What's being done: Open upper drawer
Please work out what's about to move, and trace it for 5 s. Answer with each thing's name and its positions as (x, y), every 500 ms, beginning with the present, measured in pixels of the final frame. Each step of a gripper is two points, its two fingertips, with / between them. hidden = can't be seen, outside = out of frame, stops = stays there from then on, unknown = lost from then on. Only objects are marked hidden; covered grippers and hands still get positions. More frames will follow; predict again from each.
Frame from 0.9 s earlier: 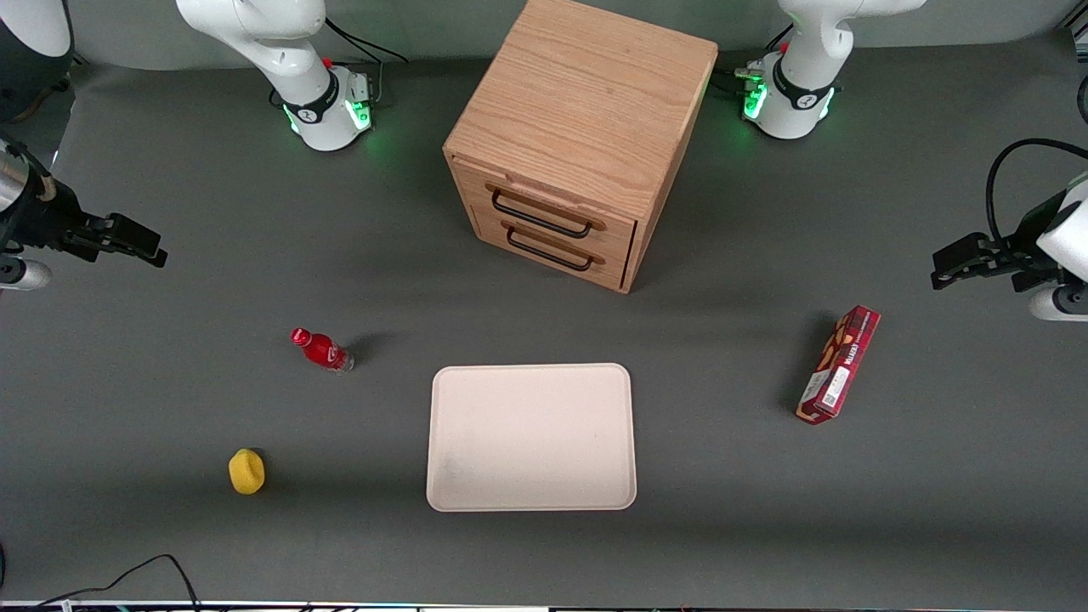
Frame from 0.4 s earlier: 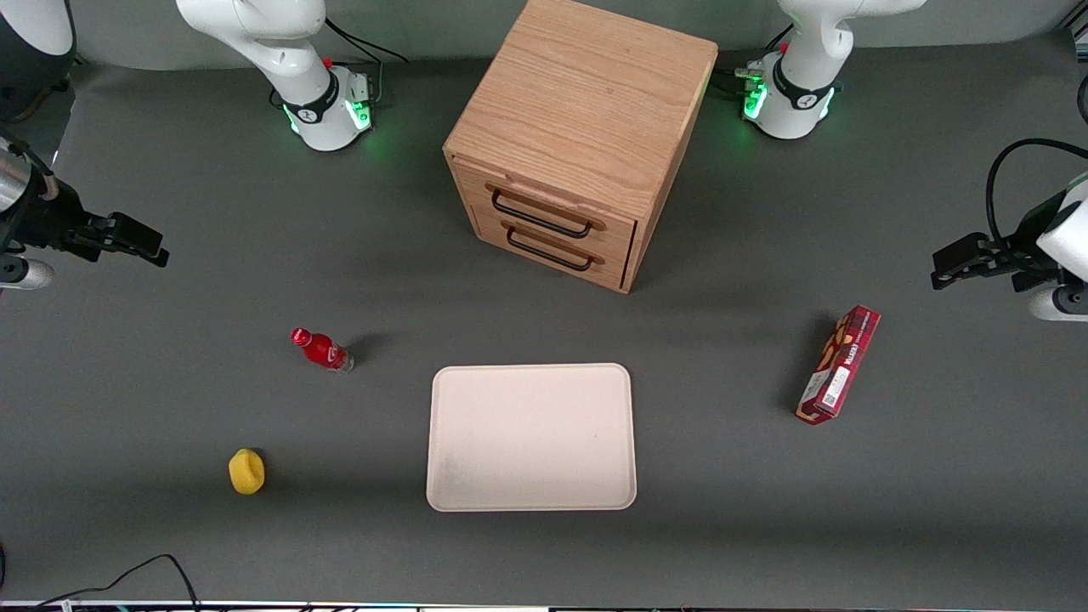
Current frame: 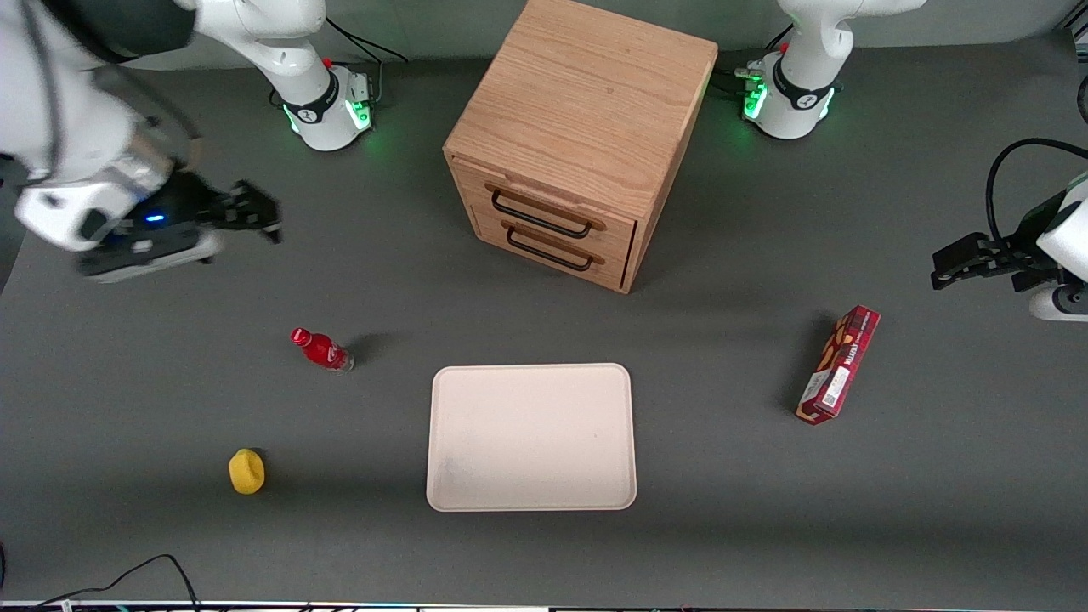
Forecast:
upper wooden drawer: (573, 151) (573, 151) (573, 151) (573, 151) (573, 151) (565, 170) (550, 200) (534, 233) (518, 265) stops
gripper: (213, 257)/(277, 238) (408, 275)/(452, 229) (505, 249)/(533, 200) (513, 255)/(537, 207) (523, 271)/(546, 224) (511, 292)/(534, 245) (485, 329)/(512, 282) (452, 367)/(484, 320) (426, 390)/(460, 342) (414, 398)/(450, 349) (308, 351)/(359, 316)

